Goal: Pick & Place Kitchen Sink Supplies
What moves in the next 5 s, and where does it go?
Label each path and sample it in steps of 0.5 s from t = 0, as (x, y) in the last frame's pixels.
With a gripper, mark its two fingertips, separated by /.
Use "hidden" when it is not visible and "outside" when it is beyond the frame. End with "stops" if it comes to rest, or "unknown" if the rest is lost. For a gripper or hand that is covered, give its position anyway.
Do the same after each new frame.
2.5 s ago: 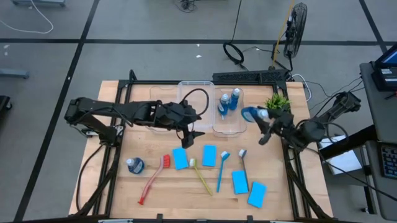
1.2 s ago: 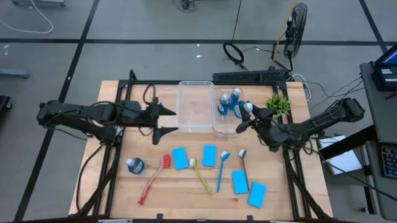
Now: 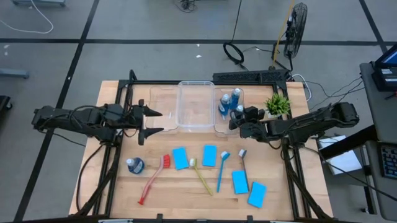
robot's left gripper: (163, 115)/(164, 128) (160, 114)/(160, 128) (160, 114)/(160, 128) (160, 115)/(160, 128) (160, 115)/(160, 128) (160, 115)/(160, 128) (160, 114)/(160, 127) (154, 114)/(155, 127) (141, 128)/(145, 139) (129, 146)/(136, 154) (118, 159)/(128, 166)
robot's right gripper: (235, 108)/(240, 107) (235, 109)/(241, 107) (233, 111)/(239, 108) (232, 111)/(240, 108) (233, 106)/(241, 102) (239, 98)/(245, 94) (243, 109)/(244, 108) (247, 117)/(247, 117) (251, 121)/(251, 121) (257, 123)/(257, 123) (253, 126)/(253, 126)

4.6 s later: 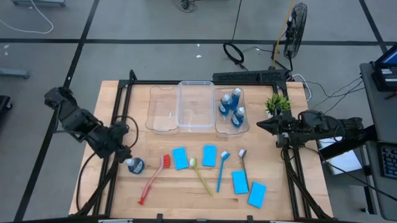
blue dish soap bottle: (135, 165) (135, 165) (135, 165) (135, 165) (135, 165) (136, 165) (136, 165) (136, 165) (137, 166) (135, 163) (151, 155)
robot's left gripper: (124, 150)/(132, 157) (117, 159)/(128, 165) (121, 160)/(131, 168) (119, 157)/(132, 167) (122, 159)/(133, 169) (125, 161)/(135, 173) (125, 160)/(136, 169) (128, 160)/(137, 167) (131, 162)/(136, 166) (129, 158)/(133, 162) (141, 148)/(145, 151)

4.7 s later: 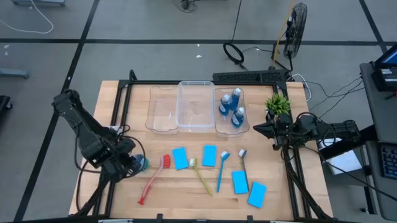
blue dish soap bottle: (139, 163) (159, 151) (184, 140) (198, 139) (205, 138) (207, 138) (208, 138) stops
robot's left gripper: (131, 157)/(135, 161) (151, 147)/(155, 151) (175, 136)/(177, 141) (194, 134)/(196, 139) (196, 132)/(197, 138) (197, 132)/(198, 138) (198, 132)/(199, 138) (198, 131)/(199, 137) (201, 131)/(202, 137) stops
robot's right gripper: (253, 127)/(253, 127) (254, 126)/(254, 126) (250, 130)/(250, 129) (239, 131)/(238, 126) (226, 133)/(225, 123) (218, 135)/(216, 124) (211, 136)/(208, 126) (207, 140)/(202, 130) (205, 141)/(200, 132) (205, 141)/(202, 135) (205, 141)/(202, 136)

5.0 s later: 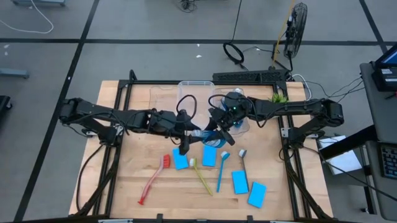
blue dish soap bottle: (211, 138) (211, 131) (212, 123) (227, 107) (238, 110) (241, 117) (234, 117) (228, 116) (228, 117) (228, 119) (227, 120)
robot's left gripper: (202, 129)/(204, 137) (200, 125)/(202, 136) (185, 117)/(187, 127) (180, 122)/(182, 133) (180, 122)/(182, 132) (182, 117)/(185, 127) (182, 116)/(185, 126) (182, 116)/(184, 127) (181, 114)/(184, 124) (181, 113)/(184, 124) (181, 109)/(185, 120)
robot's right gripper: (205, 141)/(202, 136) (204, 139)/(202, 135) (204, 127)/(203, 124) (222, 104)/(223, 99) (238, 105)/(239, 102) (242, 114)/(242, 110) (235, 115)/(236, 111) (226, 111)/(228, 108) (225, 114)/(227, 111) (224, 116)/(227, 112) (223, 118)/(225, 114)

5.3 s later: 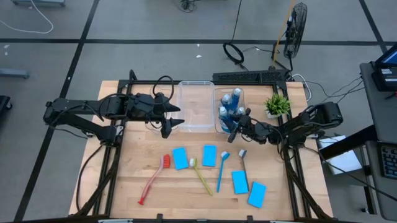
robot's left gripper: (181, 109)/(185, 120) (181, 109)/(185, 120) (181, 109)/(184, 120) (181, 109)/(184, 120) (181, 109)/(184, 120) (181, 110)/(184, 120) (182, 114)/(184, 125) (182, 123)/(184, 134) (179, 130)/(181, 141) (176, 142)/(180, 152) (152, 164)/(161, 170)
robot's right gripper: (222, 118)/(224, 115) (221, 121)/(224, 115) (219, 123)/(223, 117) (219, 123)/(223, 116) (219, 122)/(223, 115) (227, 119)/(230, 111) (239, 122)/(240, 119) (247, 138)/(247, 138) (253, 157)/(253, 157) (258, 167)/(258, 167) (260, 169)/(260, 169)

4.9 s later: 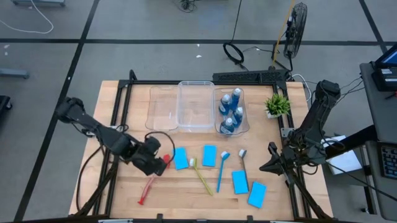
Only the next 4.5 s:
red dish brush: (154, 177) (154, 177) (154, 177) (155, 178) (157, 179) (155, 173) (151, 163) (150, 154) (161, 147) (164, 131)
yellow-green dish brush: (200, 175) (200, 175) (200, 175) (200, 175) (200, 175) (202, 177) (206, 179) (210, 180) stops
robot's left gripper: (155, 159)/(164, 165) (151, 173)/(161, 179) (153, 171)/(162, 177) (151, 174)/(160, 179) (152, 177)/(161, 182) (155, 181)/(157, 182) (140, 169)/(141, 170) (151, 152)/(152, 153) (164, 148)/(164, 150) (171, 139)/(171, 141)

